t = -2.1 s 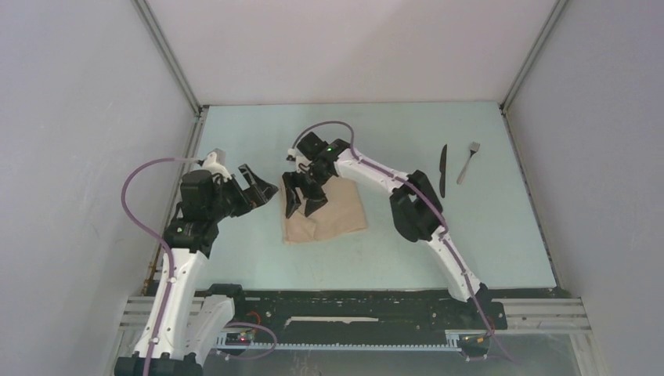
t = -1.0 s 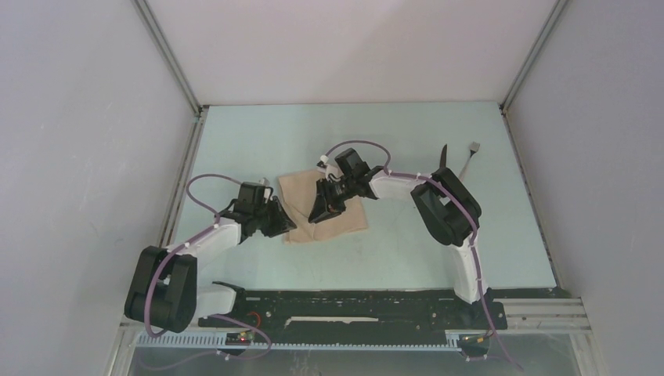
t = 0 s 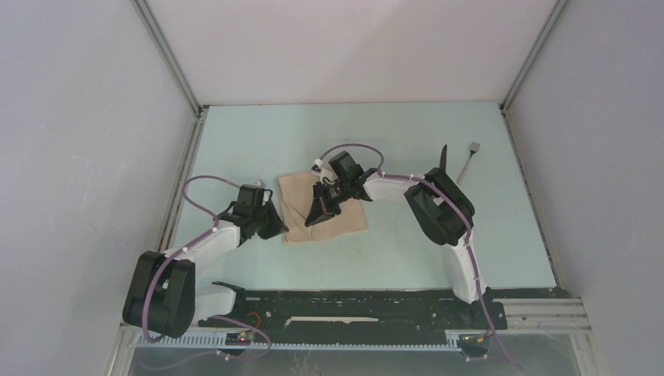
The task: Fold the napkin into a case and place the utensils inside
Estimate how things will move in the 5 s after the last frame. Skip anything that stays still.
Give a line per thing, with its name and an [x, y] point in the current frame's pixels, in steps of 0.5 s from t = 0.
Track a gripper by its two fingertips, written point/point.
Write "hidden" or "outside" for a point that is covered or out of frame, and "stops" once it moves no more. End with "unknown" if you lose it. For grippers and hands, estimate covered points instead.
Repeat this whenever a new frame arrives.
robot's left gripper: [286, 229]/[286, 229] [284, 229]/[284, 229] [282, 228]/[283, 228] [277, 237]/[279, 236] [270, 234]/[274, 232] [275, 218]/[287, 211] [272, 214]/[289, 204] [275, 196]/[293, 185] [280, 188]/[296, 175] [283, 180]/[297, 165] [281, 177]/[295, 163]
robot's right gripper: [306, 225]/[306, 225] [300, 226]/[300, 226] [293, 231]/[293, 231] [290, 234]/[290, 234] [283, 235]/[289, 237] [289, 229]/[293, 230] [282, 237]/[289, 239] [314, 232]/[331, 229] [337, 202]/[354, 208] [333, 205]/[346, 212] [336, 218]/[349, 226]

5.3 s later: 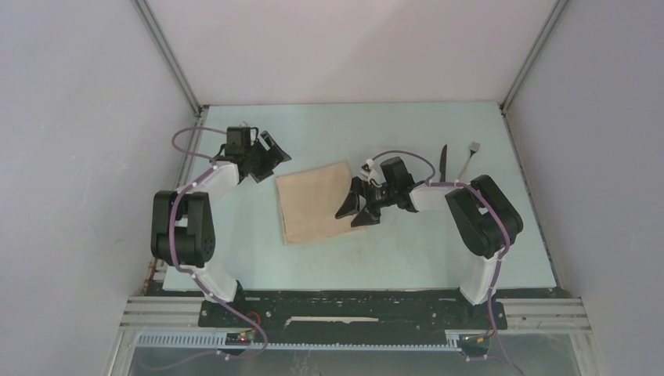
robot's left gripper: [273, 172]/[289, 158] [274, 187]/[283, 180] [277, 184]/[280, 182] [277, 181]/[278, 180] [276, 173]/[277, 172] [273, 173]/[281, 167] [284, 179]/[289, 172] [283, 172]/[287, 164] [285, 165]/[295, 151] [326, 166]/[334, 152] [323, 163]/[331, 149]
robot's right gripper: [336, 216]/[350, 224] [337, 215]/[351, 223] [337, 216]/[350, 224] [336, 217]/[350, 225] [337, 217]/[349, 227] [332, 178]/[343, 187] [326, 160]/[336, 171] [333, 147]/[340, 163] [357, 144]/[366, 159] [332, 189]/[339, 201] [349, 207]/[358, 219]

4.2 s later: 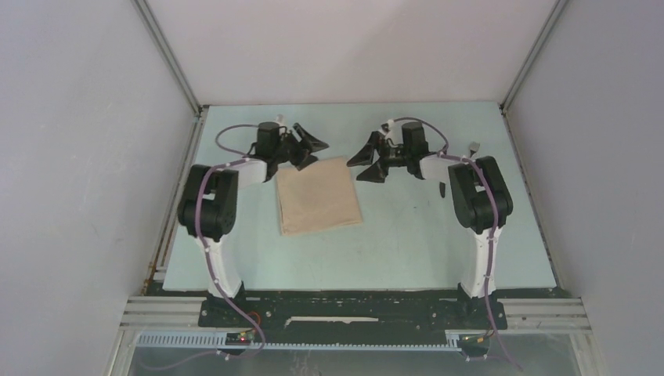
beige cloth napkin: [319, 196] [319, 197] [319, 198] [319, 198] [319, 198] [319, 198] [325, 187] [330, 178] [331, 176] [338, 180] [344, 186]
robot's left gripper: [316, 158]/[326, 145] [325, 163]/[333, 149] [320, 163]/[329, 149] [305, 160]/[317, 148] [284, 180]/[302, 172] [281, 183]/[299, 176] [276, 164]/[296, 155] [277, 173]/[295, 165] [281, 188]/[298, 180] [289, 194]/[295, 191] [335, 235]/[338, 233]
robot's right gripper: [347, 165]/[356, 177] [342, 194]/[349, 207] [352, 212]/[365, 223] [354, 217]/[371, 227] [360, 223]/[368, 228] [360, 222]/[363, 224] [373, 201]/[373, 201] [388, 140]/[403, 146] [372, 171]/[385, 176] [368, 181]/[380, 186] [392, 201]/[405, 208]

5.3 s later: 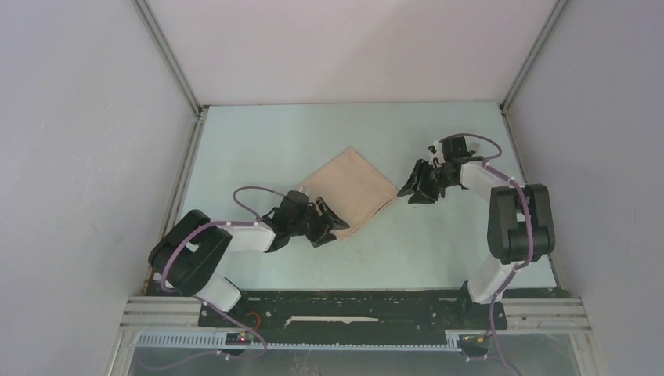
robot's left gripper: [336, 237]/[348, 226] [338, 239]/[347, 230] [343, 239]/[349, 235] stops
robot's right gripper: [399, 195]/[408, 201] [397, 188]/[403, 192] [397, 188]/[403, 192] [397, 189]/[402, 192] [396, 186]/[401, 189] [393, 188]/[398, 191] [392, 188]/[397, 192] [391, 188]/[398, 192] [386, 190]/[391, 192] [388, 191]/[395, 196] [382, 187]/[390, 193]

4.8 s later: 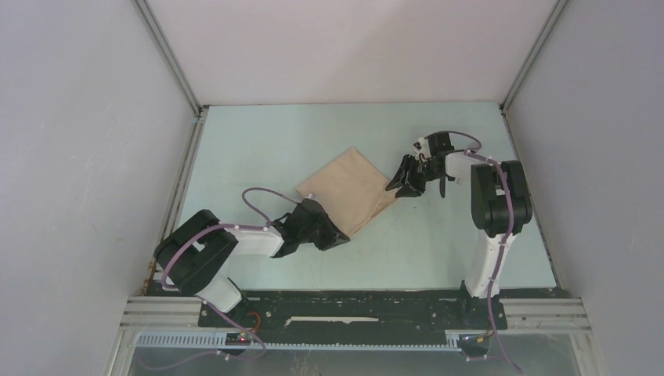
robot's right gripper: [387, 188]/[396, 194] [374, 172]/[381, 180] [388, 183]/[399, 192] [386, 193]/[393, 203] [379, 191]/[385, 201] [379, 198]/[385, 208] [378, 193]/[383, 203] [382, 186]/[386, 194] [392, 186]/[395, 192] [394, 187]/[395, 190] [399, 184]/[401, 187]

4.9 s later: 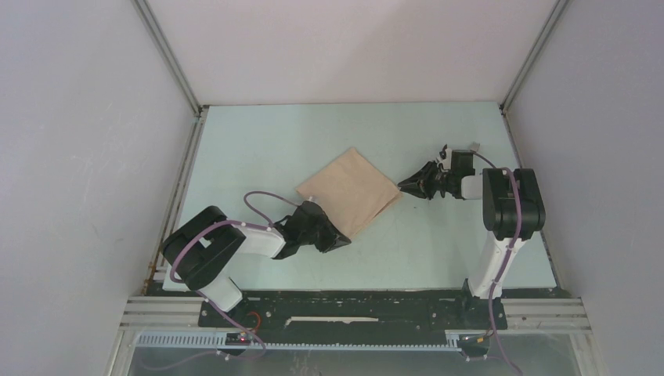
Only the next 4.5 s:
robot's left gripper: [349, 240]/[349, 240] [349, 241]/[349, 241] [349, 241]/[349, 241] [349, 241]/[349, 241] [350, 240]/[350, 240] [350, 240]/[350, 240] [350, 240]/[350, 240] [347, 243]/[350, 240] [328, 246]/[340, 237] [302, 229]/[312, 216]
robot's right gripper: [399, 184]/[401, 187] [399, 186]/[401, 191] [395, 184]/[398, 190] [388, 188]/[390, 192] [386, 182]/[388, 187] [381, 182]/[384, 188] [379, 184]/[381, 187] [379, 188]/[379, 188] [380, 180]/[380, 180] [357, 174]/[357, 174]

